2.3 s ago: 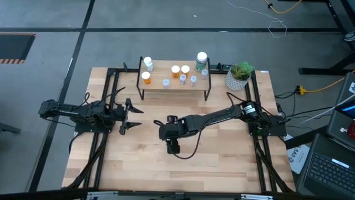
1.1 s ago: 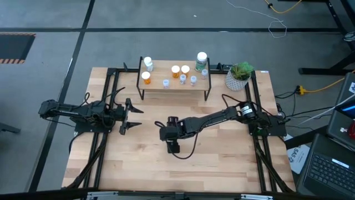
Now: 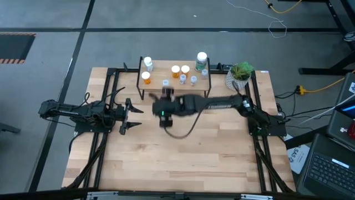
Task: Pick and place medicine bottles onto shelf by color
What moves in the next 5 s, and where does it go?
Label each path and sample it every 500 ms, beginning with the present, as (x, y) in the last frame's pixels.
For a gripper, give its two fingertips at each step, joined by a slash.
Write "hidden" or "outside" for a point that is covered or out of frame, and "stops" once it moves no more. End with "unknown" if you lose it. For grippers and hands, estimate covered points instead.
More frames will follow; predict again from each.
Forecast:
white bottle with dark label: hidden hidden hidden (175, 70) (174, 87) (175, 80) (175, 80) (175, 80) (175, 80) hidden hidden
robot's right gripper: (159, 111)/(159, 105) (160, 72)/(162, 66) (166, 63)/(168, 58) (173, 70)/(175, 65) (173, 90)/(174, 84) (174, 84)/(176, 79) (173, 84)/(176, 77) (170, 81)/(173, 72) (160, 105)/(161, 95) (162, 100)/(165, 91) (163, 94)/(167, 85)

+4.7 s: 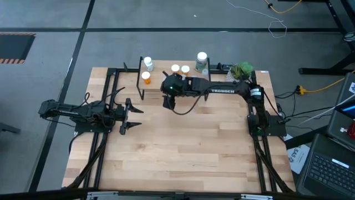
robot's right gripper: (163, 97)/(166, 88) (165, 95)/(168, 86) (181, 114)/(181, 104) (192, 123)/(192, 113) (208, 124)/(208, 114) (220, 120)/(219, 111) (223, 118)/(223, 109) stops

